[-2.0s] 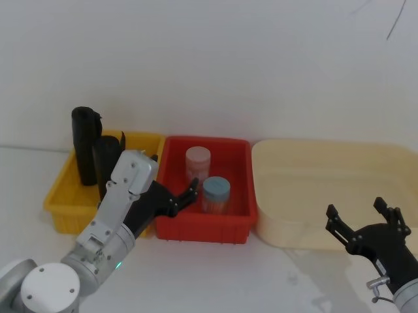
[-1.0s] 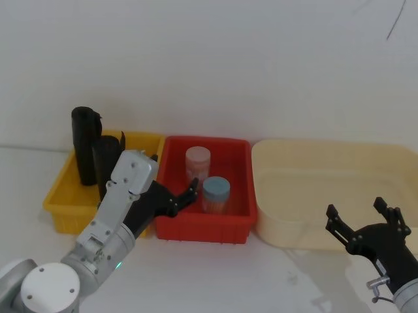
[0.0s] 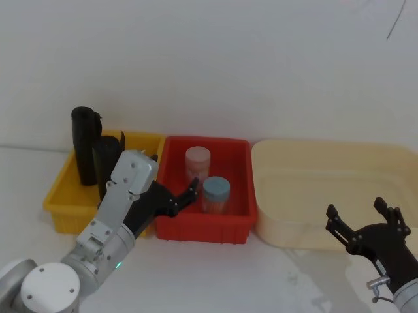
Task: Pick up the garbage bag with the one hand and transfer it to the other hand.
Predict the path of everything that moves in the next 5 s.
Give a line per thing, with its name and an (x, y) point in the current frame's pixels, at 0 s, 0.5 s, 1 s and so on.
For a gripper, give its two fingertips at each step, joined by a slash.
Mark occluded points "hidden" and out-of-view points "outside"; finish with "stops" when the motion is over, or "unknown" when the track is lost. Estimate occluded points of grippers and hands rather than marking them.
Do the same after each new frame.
robot's left gripper: (166, 155)/(204, 180) (166, 155)/(204, 180) (167, 145)/(205, 170) (146, 119)/(188, 146) (82, 118)/(129, 143) (48, 124)/(94, 147) (59, 138)/(101, 159) (70, 147)/(109, 168) (77, 148)/(113, 168) (90, 139)/(124, 157) (99, 131)/(131, 147)
robot's right gripper: (329, 209)/(374, 201) (329, 209)/(374, 201) (327, 207)/(373, 198) (300, 176)/(346, 162) (253, 154)/(297, 132) (218, 153)/(258, 124) (203, 170)/(236, 136) (203, 174)/(234, 139) (203, 171)/(234, 136) (203, 167)/(234, 133) (204, 167)/(234, 133)

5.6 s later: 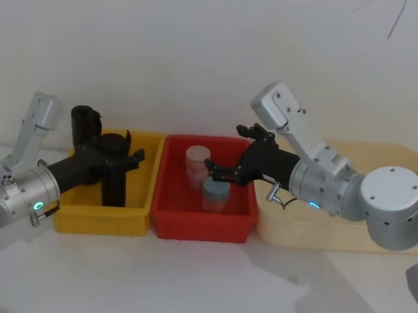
black garbage bag roll: (114, 170) (118, 170) (119, 169) (120, 168) (121, 167) (138, 170) (125, 172) (119, 172) stops
robot's left gripper: (122, 135)/(150, 151) (131, 139)/(157, 156) (133, 140)/(159, 158) stops
robot's right gripper: (207, 164)/(237, 132) (203, 169)/(231, 136) (195, 186)/(221, 152) (187, 187)/(213, 154) (187, 190)/(212, 159) (192, 194)/(216, 164) (196, 200)/(218, 170) (199, 202)/(221, 172) stops

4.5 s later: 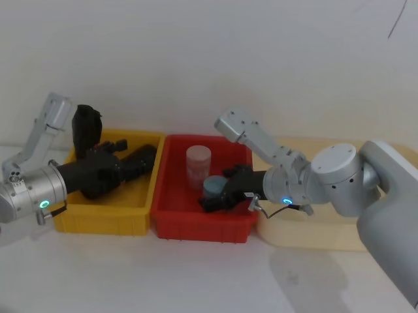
toothpick jar with blue lid: (216, 196) (216, 196) (216, 196) (216, 195) (216, 195) (216, 195) (215, 189) (219, 169) (256, 151) (292, 133) (305, 141)
robot's right gripper: (200, 203)/(223, 175) (201, 202)/(223, 175) (203, 198)/(219, 178) (203, 198)/(219, 178) (203, 198)/(220, 178) (203, 198)/(220, 178) (201, 194)/(218, 175) (202, 161)/(221, 144) (236, 113)/(259, 98) (290, 109)/(316, 95) (303, 123)/(328, 109)

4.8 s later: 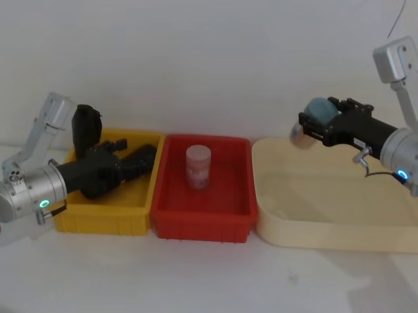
toothpick jar with blue lid: (313, 123) (292, 168) (279, 196) stops
robot's left gripper: (134, 141)/(160, 158) (134, 140)/(160, 158) (134, 139)/(160, 157) (120, 133)/(151, 152) (88, 135)/(124, 151) (64, 133)/(101, 146) (70, 126)/(104, 138) (75, 121)/(108, 131) (83, 117)/(114, 127) (87, 116)/(118, 127) (93, 116)/(116, 125)
robot's right gripper: (301, 118)/(326, 104) (301, 130)/(333, 111) (300, 135)/(336, 113) stops

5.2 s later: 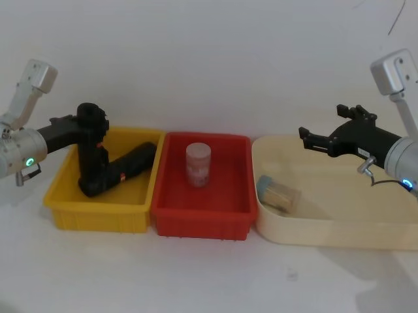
black garbage bag roll: (91, 143) (91, 143) (98, 135) (104, 127) (114, 116) (138, 91) (163, 67) (172, 64) stops
robot's left gripper: (95, 117)/(113, 124) (97, 118)/(112, 123) (98, 118)/(111, 123) (100, 117)/(112, 122) (121, 81)/(133, 87) (139, 46)/(152, 52) (168, 36)/(178, 41) (177, 33)/(186, 37) (179, 31)/(188, 36) stops
robot's right gripper: (301, 136)/(336, 114) (301, 136)/(336, 114) (301, 136)/(336, 114) (301, 136)/(336, 114) (301, 136)/(336, 114) (297, 135)/(333, 112) (280, 136)/(314, 111) (269, 137)/(303, 112) (255, 132)/(291, 108) (231, 121)/(266, 95) (213, 117)/(248, 90)

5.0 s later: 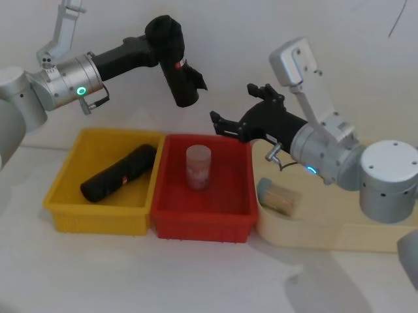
robot's right gripper: (213, 117)/(248, 90) (193, 114)/(228, 87) (177, 112)/(211, 85) (166, 107)/(200, 81) (160, 99)/(193, 74) (159, 96)/(191, 72) (159, 93)/(192, 70) (163, 88)/(188, 71) (167, 85)/(185, 73) stops

